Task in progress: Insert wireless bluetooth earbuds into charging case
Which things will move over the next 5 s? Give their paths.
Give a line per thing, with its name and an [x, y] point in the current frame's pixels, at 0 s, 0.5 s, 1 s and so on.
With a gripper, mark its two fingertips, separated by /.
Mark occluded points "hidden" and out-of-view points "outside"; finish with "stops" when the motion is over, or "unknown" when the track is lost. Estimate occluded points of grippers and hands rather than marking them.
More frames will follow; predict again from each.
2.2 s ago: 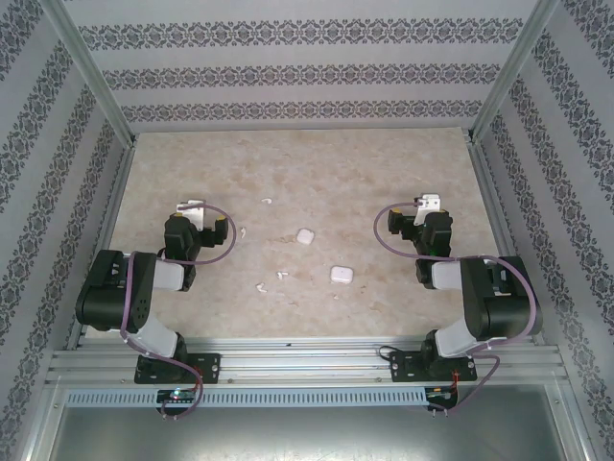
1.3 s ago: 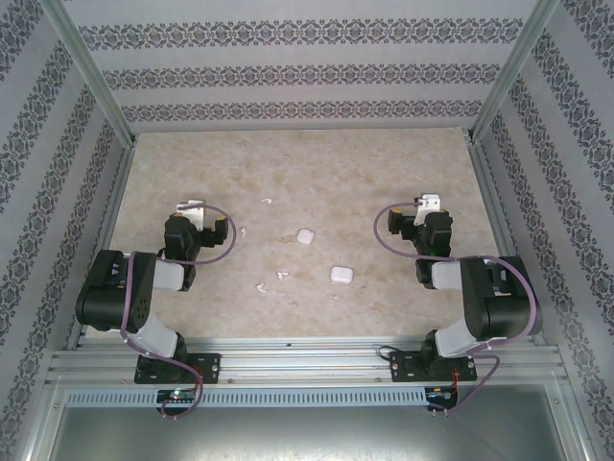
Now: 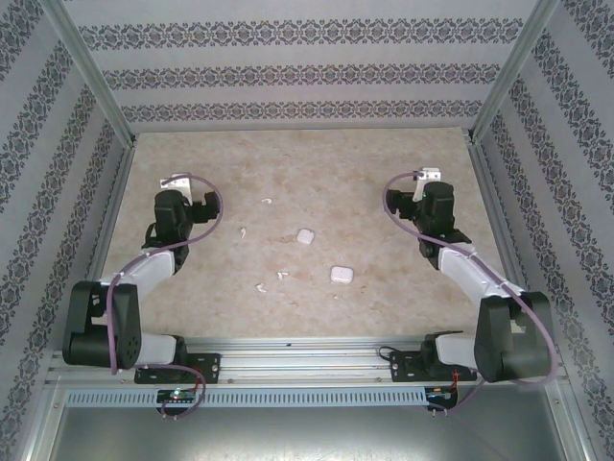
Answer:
white earbud charging case: [342, 275] [342, 275] [342, 275] [345, 275] [336, 259] [332, 228] [336, 213] [337, 207] [331, 198] [323, 188] [316, 179]
robot's left gripper: [175, 193]/[209, 190] [199, 220]/[227, 218] [241, 244]/[266, 249] [245, 245]/[269, 250] [260, 237]/[276, 243] [302, 227]/[315, 241] [327, 202]/[337, 210] [335, 200]/[338, 203] [319, 186]/[322, 188] [314, 179]/[315, 180] [317, 177]/[318, 178]
robot's right gripper: [393, 191]/[427, 191] [344, 250]/[377, 251] [330, 270]/[362, 271] [332, 276]/[357, 277] [326, 265]/[345, 268] [322, 216]/[339, 224] [325, 204]/[340, 214] [325, 196]/[341, 208] [343, 177]/[358, 189] [334, 177]/[343, 183] [323, 180]/[327, 181]

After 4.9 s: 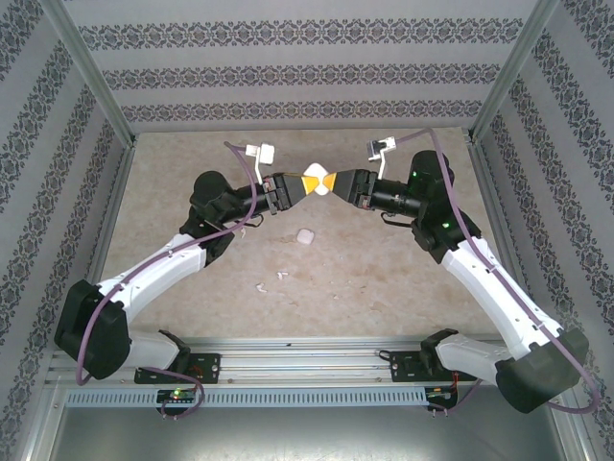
white earbud charging case: [317, 180] [316, 178] [317, 188] [312, 196] [305, 199] [301, 202] [296, 205] [288, 211] [280, 217] [266, 227] [251, 236]
robot's left gripper: [316, 178]/[317, 179] [315, 175]/[316, 176] [297, 177]/[303, 185] [281, 184]/[287, 205] [294, 194]/[295, 206] [296, 199]/[296, 206] [295, 205]/[295, 206] [288, 214]/[289, 216] [275, 220]/[277, 223] [233, 232]/[236, 233] [238, 249]/[240, 250]
robot's right gripper: [324, 181]/[328, 183] [321, 179]/[322, 179] [324, 192]/[327, 191] [318, 200]/[321, 198] [303, 203]/[306, 200] [302, 206]/[304, 202] [302, 206]/[304, 203] [300, 203]/[306, 199] [303, 203]/[317, 201] [288, 252]/[302, 251] [275, 267]/[284, 266]

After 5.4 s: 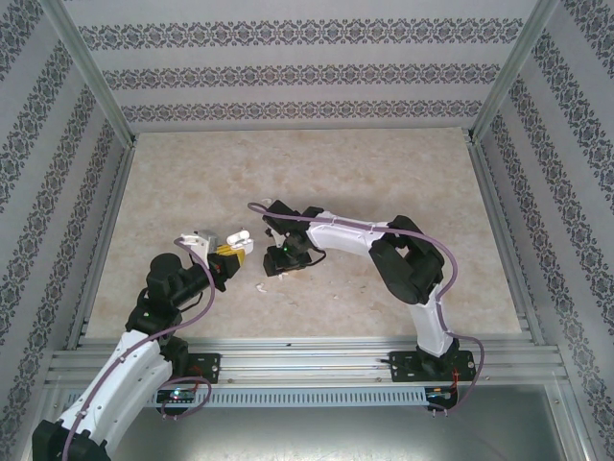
white earbud charging case: [240, 244] [240, 245] [241, 246] [240, 247] [239, 246] [242, 246] [252, 235] [263, 217] [265, 212] stops
white wireless earbud: [282, 275] [283, 275] [284, 276] [285, 277] [286, 277] [288, 278] [287, 255] [282, 215] [272, 207] stops
robot's left gripper: [237, 248]/[240, 250] [237, 248]/[240, 250] [237, 251]/[240, 252] [238, 251]/[241, 252] [237, 250]/[239, 251] [238, 252]/[240, 253] [253, 243]/[255, 245] [261, 217]/[263, 220] [262, 214]/[264, 218] stops
robot's right gripper: [272, 273]/[286, 270] [274, 278]/[288, 276] [275, 270]/[290, 268] [274, 269]/[290, 266] [275, 275]/[288, 272] [282, 275]/[287, 274] [296, 243]/[299, 243] [291, 207]/[293, 207] [276, 202]/[277, 202] stops

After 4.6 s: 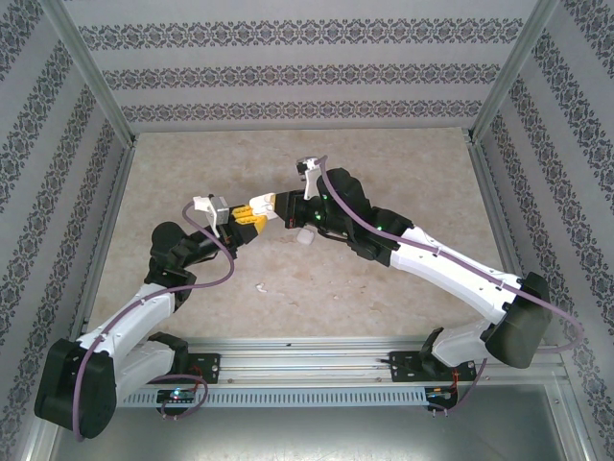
white earbud charging case: [264, 208] [264, 207] [265, 206] [265, 204] [267, 204] [270, 206] [271, 207] [272, 207] [272, 207] [274, 209] [276, 211]
white wireless earbud: [269, 204] [272, 203] [275, 202] [277, 199] [279, 200] [284, 202] [286, 204] [285, 206] [282, 207] stops
robot's left gripper: [261, 210]/[263, 213] [262, 210]/[264, 213] [262, 209]/[264, 212] [262, 207]/[264, 210] [263, 207]/[265, 210] [267, 210]/[268, 213] [269, 211]/[270, 214] [269, 211]/[270, 214] [269, 211]/[270, 214] [271, 212]/[272, 216] [274, 215]/[275, 218]
robot's right gripper: [274, 199]/[276, 199] [276, 202]/[279, 201] [276, 206]/[284, 205] [272, 206]/[289, 205] [277, 197]/[294, 198] [300, 194]/[307, 195] [294, 203]/[300, 204] [292, 205]/[296, 206] [287, 210]/[292, 211] [287, 214]/[293, 215] [289, 214]/[297, 216]

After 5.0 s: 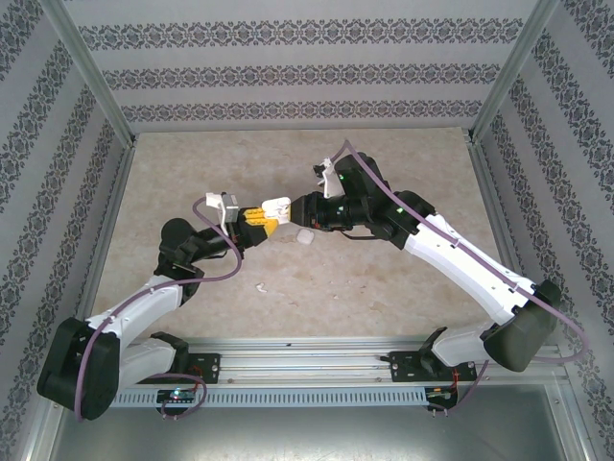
white earbud charging case: [276, 211] [279, 213] [282, 216] [284, 216] [291, 216] [280, 209] [265, 200] [229, 216] [216, 225] stops
white wireless earbud: [284, 211] [287, 213] [289, 216] [290, 217] hidden hidden [272, 199] [235, 214] [220, 222] stops
robot's left gripper: [274, 215]/[275, 218] [278, 219]/[280, 222] [279, 219]/[280, 222] [280, 219]/[281, 222] [290, 219]/[291, 222] [290, 215]/[292, 218] [262, 204]/[264, 206] [226, 221]/[229, 222] [214, 230]/[217, 230] stops
robot's right gripper: [289, 215]/[297, 216] [293, 217]/[301, 219] [300, 219]/[309, 222] [294, 212]/[311, 217] [292, 212]/[309, 221] [290, 209]/[305, 220] [289, 225]/[306, 230] [252, 274]/[269, 272] [254, 289]/[270, 284] [250, 288]/[265, 282] [255, 291]/[267, 285]

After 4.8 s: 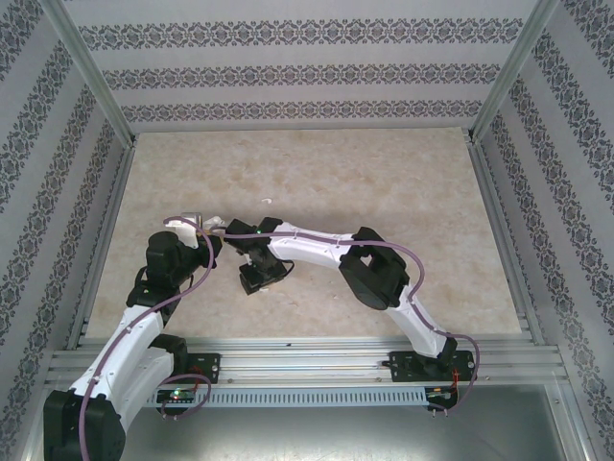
white earbud charging case: [215, 227] [216, 228] [231, 230] [268, 216] [300, 202] [317, 199] [320, 200] stops
white wireless earbud: [220, 224] [221, 225] [236, 227] [273, 213] [305, 200] hidden hidden hidden hidden hidden hidden
robot's left gripper: [214, 232]/[217, 232] [215, 233]/[218, 233] [229, 233]/[232, 233] [266, 219]/[269, 221] [302, 207]/[304, 210] [317, 203]/[319, 205] [322, 204]/[324, 207] stops
robot's right gripper: [254, 290]/[268, 284] [260, 288]/[267, 285] [277, 271]/[283, 270] [291, 225]/[296, 225] [304, 206]/[307, 207] [317, 203]/[319, 205] [314, 199]/[316, 202] [306, 197]/[308, 199] [314, 201]/[315, 202] stops

